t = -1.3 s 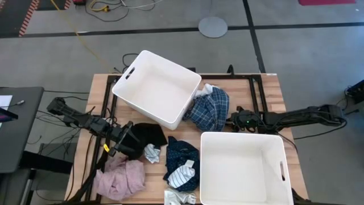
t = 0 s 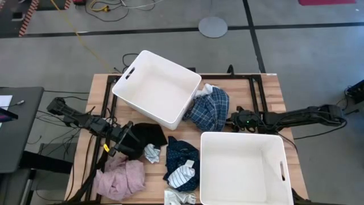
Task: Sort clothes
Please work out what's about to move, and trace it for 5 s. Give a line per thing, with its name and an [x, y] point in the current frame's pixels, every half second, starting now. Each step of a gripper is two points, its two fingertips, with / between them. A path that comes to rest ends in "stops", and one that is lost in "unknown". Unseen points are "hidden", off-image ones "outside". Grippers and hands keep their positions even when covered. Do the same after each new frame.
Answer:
robot's right gripper: [224, 124]/[225, 120] [217, 115]/[218, 111] [217, 108]/[218, 104] [230, 101]/[231, 96] [236, 105]/[237, 95] [229, 102]/[230, 88] [221, 103]/[222, 89] [210, 112]/[210, 100] [208, 120]/[208, 109] [205, 117]/[209, 107] [202, 115]/[206, 107]

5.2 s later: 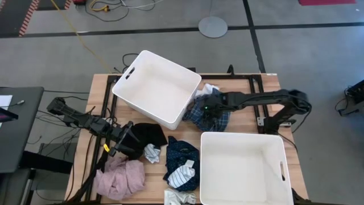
blue plaid shirt: [209, 110] [206, 112] [204, 113] [206, 113] [208, 110] [208, 105] [202, 98] [194, 91] [194, 95] [200, 104] [202, 109]
robot's right gripper: [201, 119]/[205, 110] [199, 122]/[202, 114] [199, 123]/[202, 117] [202, 121]/[202, 121] [203, 113]/[203, 113] [202, 103]/[202, 103] [201, 85]/[201, 85] [186, 71]/[186, 71] [187, 89]/[187, 89] [200, 105]/[200, 105] [205, 108]/[205, 108]

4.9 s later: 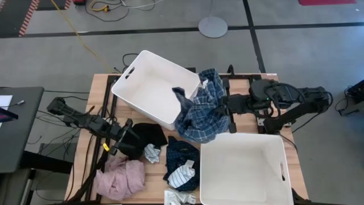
blue plaid shirt: [201, 109] [202, 108] [203, 105] [202, 99] [200, 98] [200, 96] [201, 94] [197, 92] [187, 91] [176, 90] [176, 90]
robot's left gripper: [141, 139]/[137, 148] [132, 129]/[128, 139] [121, 128]/[118, 139] [121, 119]/[120, 130] [157, 106]/[159, 121] [190, 107]/[191, 127] [201, 98]/[202, 100] [178, 69]/[179, 69] [156, 57]/[157, 57] [156, 69]/[156, 70] [159, 73]/[159, 73]
robot's right gripper: [203, 110]/[203, 110] [206, 107]/[206, 107] [205, 98]/[205, 98] [202, 89]/[202, 89] [198, 90]/[198, 90] [198, 91]/[198, 91] [197, 95]/[197, 95] [191, 98]/[191, 97] [175, 89]/[175, 86] [170, 94]/[171, 90] [170, 94]/[171, 90]

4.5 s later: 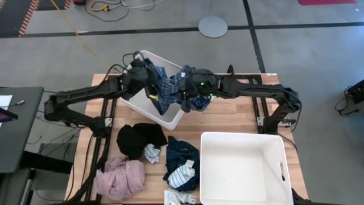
blue plaid shirt: [176, 90] [176, 90] [176, 91] [176, 91] [176, 92] [175, 93] [174, 95] [171, 98] [171, 98] [171, 98] [169, 96]
robot's left gripper: [156, 69]/[156, 70] [159, 73]/[159, 73] [159, 74]/[159, 74] [157, 77]/[157, 77] [152, 82]/[152, 82] [151, 79]/[155, 87] [141, 73]/[146, 85] [142, 91]/[142, 104] [148, 101]/[148, 113] [150, 104]/[149, 117] [149, 107]/[147, 120]
robot's right gripper: [170, 94]/[171, 90] [170, 94]/[171, 90] [171, 94]/[171, 90] [171, 94]/[171, 90] [169, 92]/[169, 88] [168, 90]/[169, 87] [167, 90]/[168, 86] [171, 92]/[172, 86] [191, 101]/[191, 90] [193, 93]/[194, 90] [174, 75]/[174, 75]

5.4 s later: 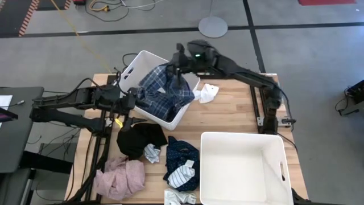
blue plaid shirt: [164, 93] [158, 102] [158, 102] [158, 101] [158, 101] [156, 100] [155, 101] [158, 103] stops
robot's left gripper: [148, 107]/[147, 120] [147, 110]/[145, 123] [147, 110]/[145, 124] [146, 111]/[144, 124] [146, 111]/[144, 124] [148, 112]/[146, 125] [149, 114]/[147, 126] [149, 114]/[148, 126] [149, 114]/[148, 126] [149, 114]/[147, 126] [142, 119]/[140, 131]
robot's right gripper: [160, 68]/[160, 68] [165, 94]/[165, 94] [157, 94]/[157, 91] [159, 91]/[159, 83] [177, 104]/[175, 98] [172, 99]/[171, 95] [171, 101]/[172, 98] [176, 105]/[176, 102] [168, 99]/[169, 97] [168, 103]/[169, 101] [164, 92]/[164, 87]

